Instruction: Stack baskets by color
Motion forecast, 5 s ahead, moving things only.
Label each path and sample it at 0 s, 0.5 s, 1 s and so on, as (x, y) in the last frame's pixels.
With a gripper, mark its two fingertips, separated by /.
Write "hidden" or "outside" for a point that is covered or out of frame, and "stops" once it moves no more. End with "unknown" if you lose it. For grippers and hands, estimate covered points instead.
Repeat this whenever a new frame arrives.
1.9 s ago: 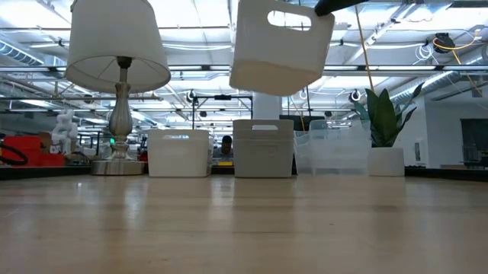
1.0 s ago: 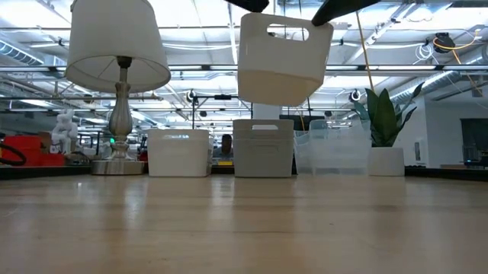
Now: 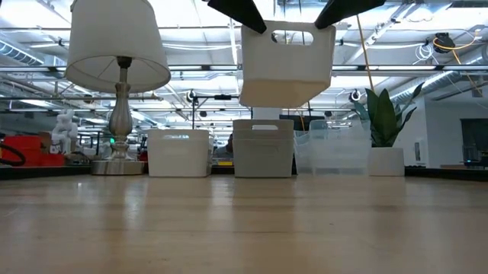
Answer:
white plastic basket: (287, 63) (272, 61) (249, 66) (223, 72) (203, 80) (205, 94) (197, 95) (192, 97) (189, 108) (187, 115) (184, 116)
robot's left gripper: (264, 30)/(264, 31) (253, 38)/(253, 38) (217, 48)/(217, 49) (173, 50)/(173, 50) (176, 60)/(176, 60) (177, 73)/(177, 73) (176, 86)/(176, 86) (170, 79)/(170, 79) (166, 97)/(166, 97) (163, 103)/(163, 103) (162, 102)/(162, 102)
robot's right gripper: (318, 24)/(318, 24) (320, 16)/(314, 17) outside outside outside stops

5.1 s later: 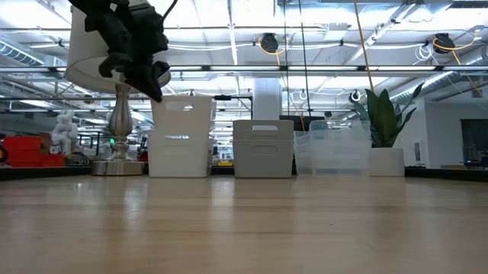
white plastic basket: (183, 116) (181, 119) (181, 124) (181, 128) (182, 130) (180, 138) (180, 143) stops
robot's left gripper: (161, 103)/(161, 103) (159, 104)/(159, 104) (159, 104)/(159, 104) (161, 112)/(160, 113) (163, 112)/(162, 112) (170, 93)/(164, 96) (176, 39)/(172, 35) (177, 6)/(176, 5) (168, 25)/(168, 25) (155, 54)/(154, 54) (158, 58)/(157, 58)
robot's right gripper: outside outside outside outside outside outside outside outside outside (398, 0)/(398, 1) (440, 0)/(440, 0)

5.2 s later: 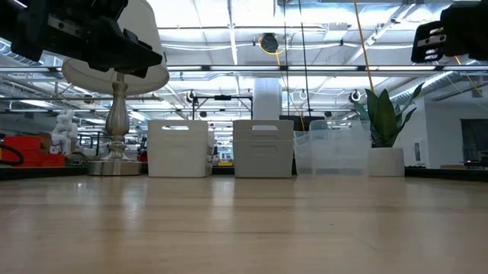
robot's left gripper: (159, 59)/(158, 59) (158, 59)/(158, 59) (146, 48)/(146, 48) (147, 49)/(147, 49) (144, 49)/(144, 49) (143, 48)/(143, 48) (130, 66)/(130, 66) (113, 70)/(112, 69) (110, 51)/(110, 51) (116, 63)/(115, 63) (117, 70)/(117, 70)
robot's right gripper: (449, 5)/(449, 5) (441, 10)/(441, 10) (432, 28)/(432, 28) (409, 41)/(409, 41) (394, 57)/(394, 57) (392, 62)/(392, 62) stops

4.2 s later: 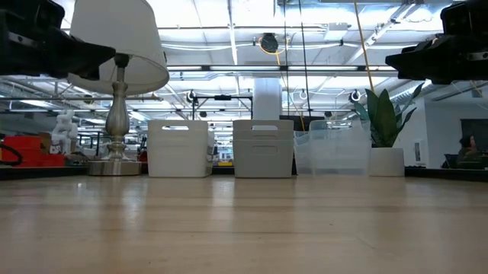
robot's left gripper: (113, 53)/(112, 53) (117, 69)/(116, 69) stops

